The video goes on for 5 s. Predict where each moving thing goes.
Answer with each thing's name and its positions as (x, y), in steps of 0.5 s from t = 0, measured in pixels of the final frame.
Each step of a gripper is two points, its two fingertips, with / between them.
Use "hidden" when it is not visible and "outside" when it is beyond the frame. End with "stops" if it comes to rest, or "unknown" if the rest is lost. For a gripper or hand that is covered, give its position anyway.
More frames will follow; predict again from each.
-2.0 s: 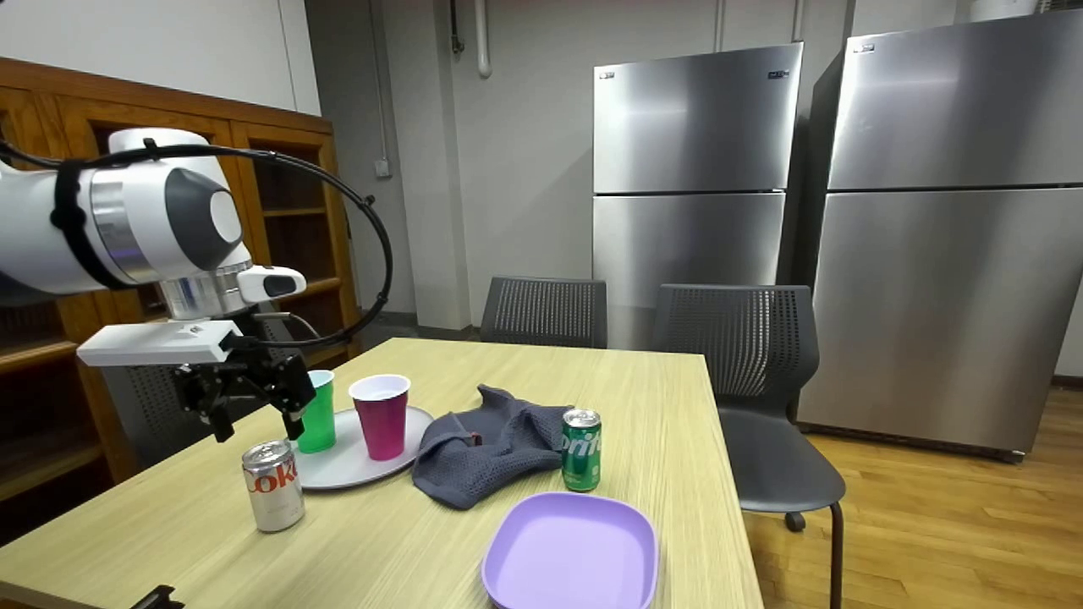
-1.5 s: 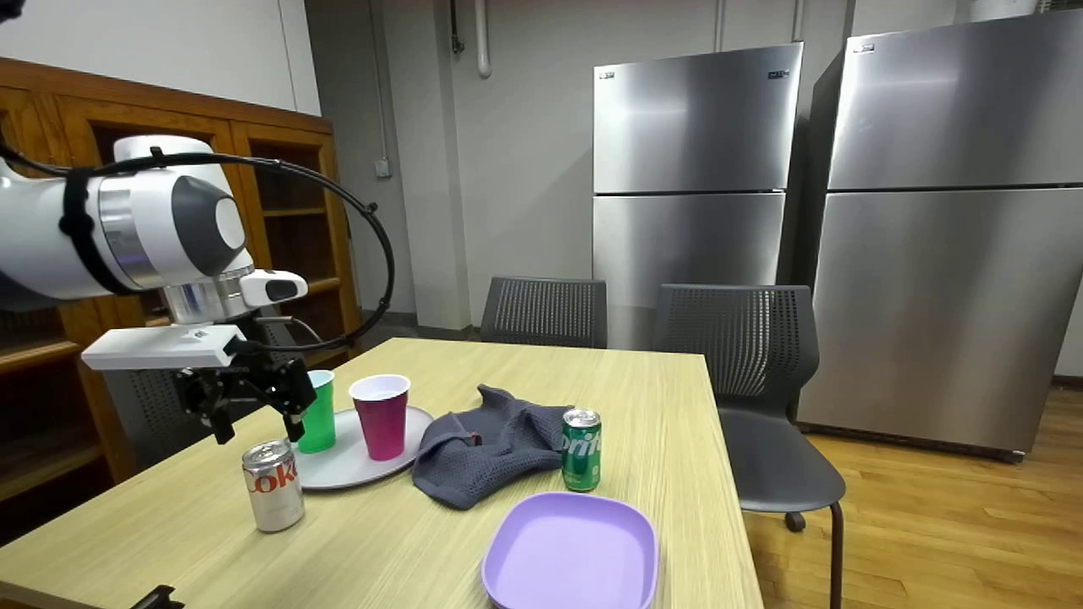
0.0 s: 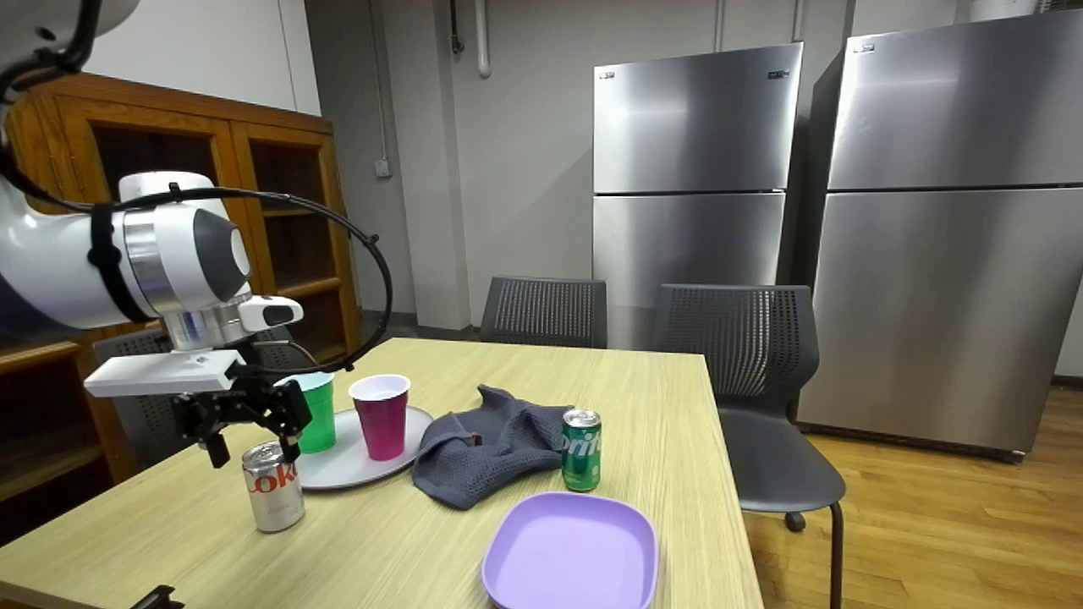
silver Diet Coke can: (272, 485) (272, 485) (272, 485) (273, 485) (274, 482) (275, 468) (282, 446) (312, 424) (355, 406) (401, 398) (440, 412)
gripper: (292, 456)/(224, 462) (293, 462)/(227, 467) (292, 464)/(226, 469) (287, 469)/(242, 472) (290, 468)/(247, 470) (288, 455)/(249, 452) (292, 433)/(253, 429) (323, 404)/(286, 399) (366, 385)/(332, 378) (414, 386)/(380, 380) (455, 394)/(422, 387)

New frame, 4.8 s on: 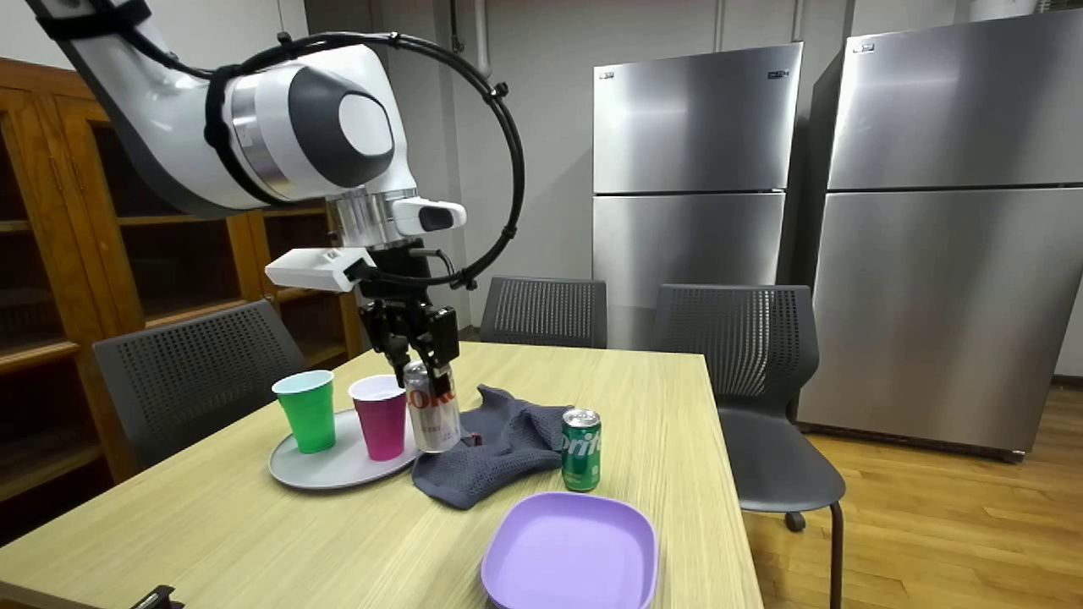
silver Diet Coke can: (431, 406) (454, 420) (468, 438) (486, 456) (505, 473) (523, 483) (532, 513) (532, 526) (530, 532) (528, 536) (526, 555)
gripper: (442, 392)/(408, 385) (463, 405)/(431, 397) (476, 425)/(444, 413) (492, 443)/(461, 429) (512, 461)/(481, 443) (530, 474)/(499, 453) (541, 509)/(508, 483) (543, 526)/(512, 495) (537, 529)/(507, 497) (535, 535)/(506, 501) (544, 538)/(500, 489)

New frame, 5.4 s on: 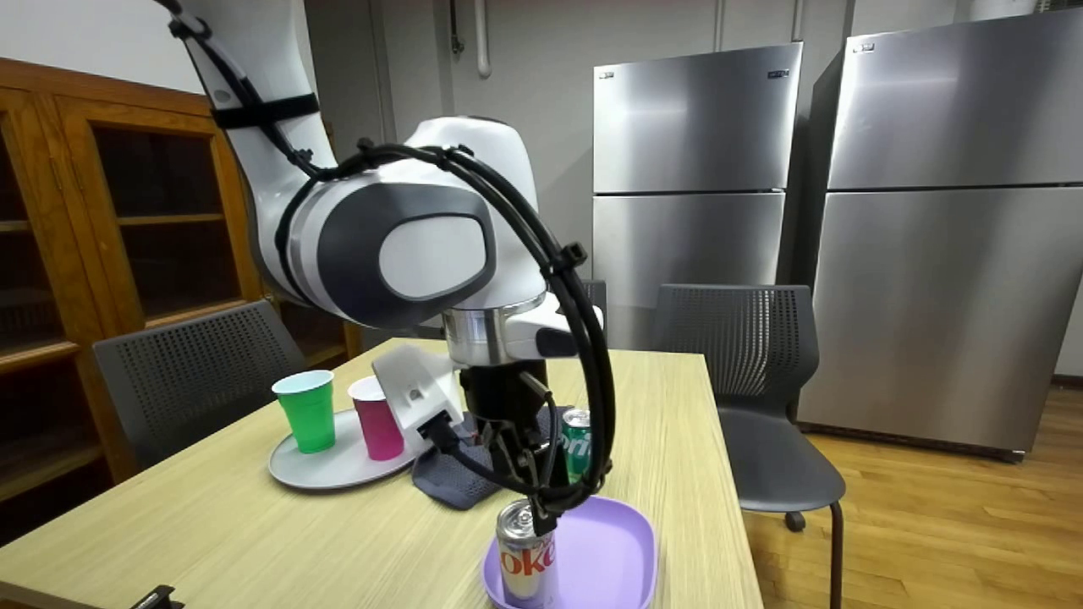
gripper: (547, 527)/(502, 479) (564, 522)/(513, 477) (563, 521)/(512, 476) (563, 516)/(516, 470) (577, 459)/(538, 418) (591, 435)/(552, 400) (610, 443)/(570, 411) (614, 435)/(574, 404) (610, 434)/(571, 404) (605, 444)/(567, 414) (604, 451)/(566, 421)

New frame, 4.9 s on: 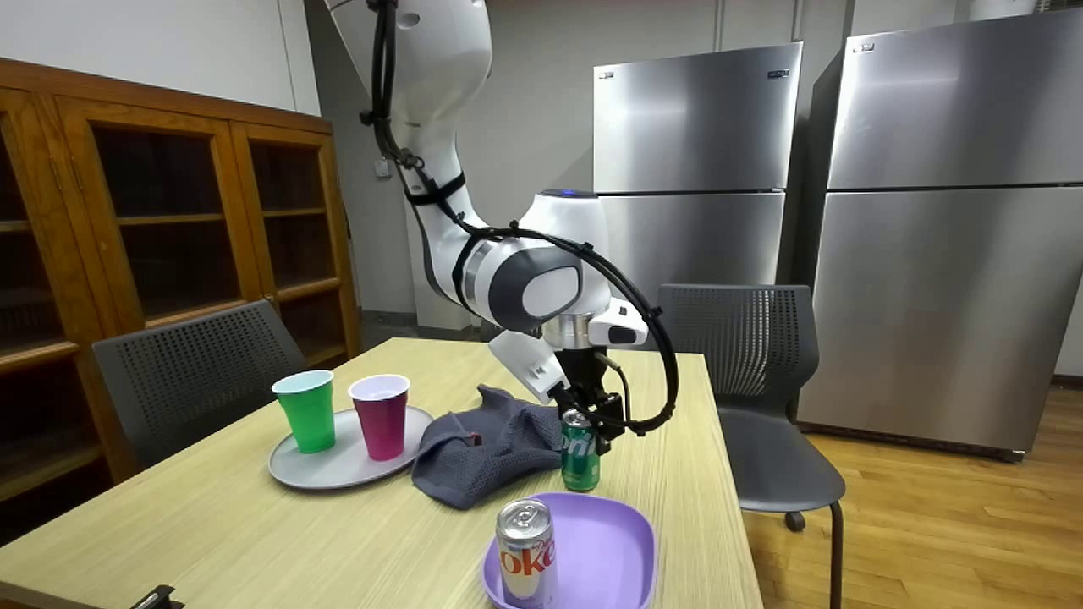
green Sprite can: (580, 450) (579, 447) (585, 430) (591, 411) (592, 404) (591, 419) (594, 447) (594, 474) (594, 492) (595, 507) (596, 518)
gripper: (604, 451)/(565, 421) (598, 447)/(572, 426) (599, 445)/(573, 425) (613, 417)/(587, 396) (618, 402)/(589, 380) (615, 418)/(583, 395) (621, 449)/(585, 424) (622, 473)/(585, 448) (620, 495)/(583, 468) (622, 514)/(584, 486) (640, 499)/(584, 462)

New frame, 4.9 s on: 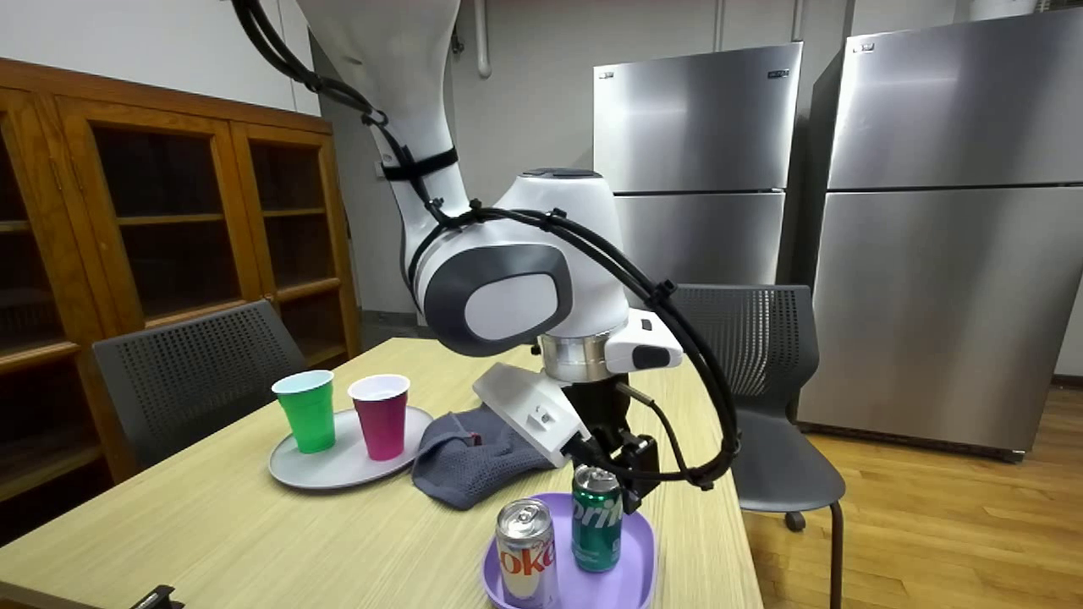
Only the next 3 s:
gripper: (632, 507)/(583, 474) (654, 472)/(597, 435) (630, 434)/(575, 398) (599, 412)/(539, 380) (571, 405)/(506, 377) stops

